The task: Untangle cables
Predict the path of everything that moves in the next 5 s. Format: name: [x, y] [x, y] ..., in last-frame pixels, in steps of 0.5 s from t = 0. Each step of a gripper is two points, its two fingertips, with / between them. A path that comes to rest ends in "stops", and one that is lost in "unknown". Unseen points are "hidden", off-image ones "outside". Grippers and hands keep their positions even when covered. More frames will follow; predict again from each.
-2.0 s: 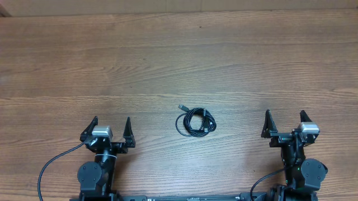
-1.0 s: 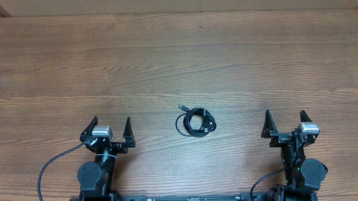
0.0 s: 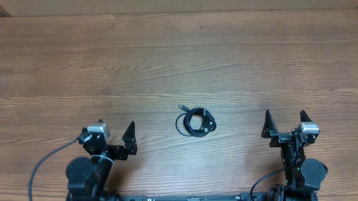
black cable bundle: [197, 121] [197, 121] [197, 121] [197, 121] [197, 121] [197, 121] [199, 120] [197, 115] [194, 109] [194, 107] [194, 106]
robot's left gripper: [104, 121]/[133, 122] [114, 103]/[142, 105] [152, 98]/[175, 102] [178, 106]/[192, 111] [182, 110]/[193, 114] [186, 110]/[196, 114] [190, 117]/[191, 117] [193, 103]/[193, 104] [182, 106]/[183, 106] stops
robot's right gripper: [269, 111]/[300, 111] [269, 111]/[300, 111] [269, 111]/[300, 111] [269, 111]/[300, 111] [269, 111]/[300, 111] [269, 111]/[300, 111] [269, 111]/[300, 111] [269, 111]/[300, 111] [269, 111]/[300, 111] [269, 111]/[300, 111] [257, 115]/[282, 110]

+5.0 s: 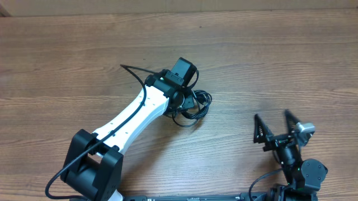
black cable bundle: [194, 106] [205, 116] [210, 121] [210, 120] [209, 119] [211, 114] [194, 86] [193, 93] [196, 100] [193, 97] [192, 98]
robot's left gripper: [182, 106]/[183, 106] [199, 109]/[199, 109] [207, 112]/[207, 112] [207, 110]/[207, 111] [208, 109]/[208, 110] [208, 104]/[209, 104] [174, 75]/[174, 75] [185, 90]/[185, 90] [193, 92]/[193, 92] [185, 87]/[185, 87] [175, 85]/[177, 83]
robot's right gripper: [257, 115]/[282, 110] [239, 134]/[246, 125] [236, 128]/[241, 123] [239, 109]/[246, 104] [217, 126]/[229, 119] [221, 119]/[223, 118] [220, 130]/[220, 130] [209, 112]/[222, 106] [206, 112]/[206, 112] [203, 116]/[203, 116] [209, 120]/[209, 120]

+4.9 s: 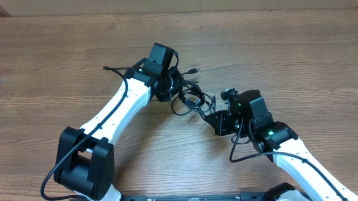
black cable bundle: [192, 95] [193, 106] [195, 116] [196, 124] [196, 127] [193, 110] [200, 103] [204, 103] [205, 93] [201, 95] [193, 100]
robot's left gripper: [179, 86]/[179, 85] [154, 94]/[179, 88] [168, 118]/[184, 110] [182, 132]/[188, 130] [185, 134]/[186, 134] [180, 113]/[180, 113] [193, 109]/[193, 109] [198, 104]/[199, 104] [197, 88]/[197, 88] [192, 93]/[192, 93] [180, 102]/[189, 91]
robot's right gripper: [208, 120]/[208, 120] [205, 121]/[214, 120] [204, 123]/[227, 122] [211, 112]/[235, 112] [211, 112]/[235, 113] [204, 128]/[218, 132] [208, 113]/[216, 120] [214, 114]/[214, 114] [214, 124]/[217, 125] [204, 115]/[213, 126] [206, 117]/[216, 131]

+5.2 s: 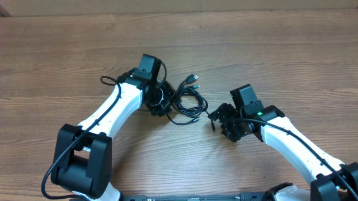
black cable bundle: [189, 102] [190, 102] [190, 102] [190, 105] [190, 110] [182, 109] [179, 106] [180, 109] [182, 116] [188, 119] [191, 116]
robot's left gripper: [173, 110]/[181, 101] [181, 111]/[187, 104] [179, 114]/[187, 105] [183, 111]/[183, 111] [179, 110]/[179, 110] [169, 107]/[169, 107] [169, 102]/[169, 102] [169, 102]/[169, 102] [171, 112]/[171, 112] [179, 116]/[179, 116] [180, 111]/[180, 111]
robot's right gripper: [211, 118]/[223, 131] [216, 119]/[229, 131] [216, 119]/[229, 131] [215, 116]/[234, 134] stops

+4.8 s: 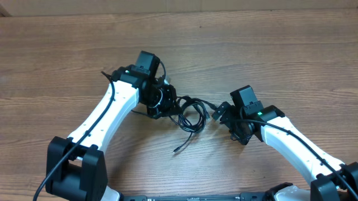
black cable bundle: [192, 117] [189, 115] [188, 114] [188, 113] [183, 110] [186, 105] [201, 97] [199, 103] [197, 108] [194, 114] [192, 115]
robot's left gripper: [181, 112]/[181, 112] [178, 110]/[178, 110] [178, 108]/[178, 108] [178, 108]/[178, 108] [177, 108]/[177, 108] [172, 101]/[172, 101] [191, 93]/[191, 93] [194, 75]/[194, 75] [171, 100]/[183, 91] [179, 105]/[188, 103] [176, 108]/[185, 106]
robot's right gripper: [215, 116]/[234, 134] [215, 116]/[234, 134] [215, 116]/[234, 134] [217, 108]/[236, 126] [213, 101]/[230, 117] [202, 107]/[214, 119] [201, 103]/[207, 111] [211, 113]/[211, 113] [206, 107]/[222, 113] [219, 100]/[236, 108] [219, 102]/[237, 110]

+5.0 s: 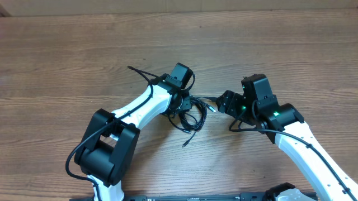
black cable bundle: [192, 115] [187, 118] [191, 102] [187, 85] [185, 83] [182, 82] [182, 83] [178, 89] [178, 88] [183, 82] [191, 83]
robot's left gripper: [176, 108]/[185, 106] [176, 112]/[176, 112] [189, 97]/[189, 97] [197, 65]/[197, 65] [181, 60]/[184, 56] [156, 78]/[178, 71] [159, 79]/[174, 75] [161, 94]/[161, 94] [171, 76]/[171, 76] [175, 72]/[175, 72] [186, 75]/[186, 75]
robot's right gripper: [219, 102]/[237, 110] [215, 105]/[233, 114] [194, 110]/[210, 122] [188, 100]/[198, 117] [204, 119]/[218, 129] [224, 101]/[240, 111] [224, 101]/[240, 111] [227, 103]/[244, 110] [201, 101]/[211, 102] [192, 87]/[202, 88] [193, 79]/[193, 79]

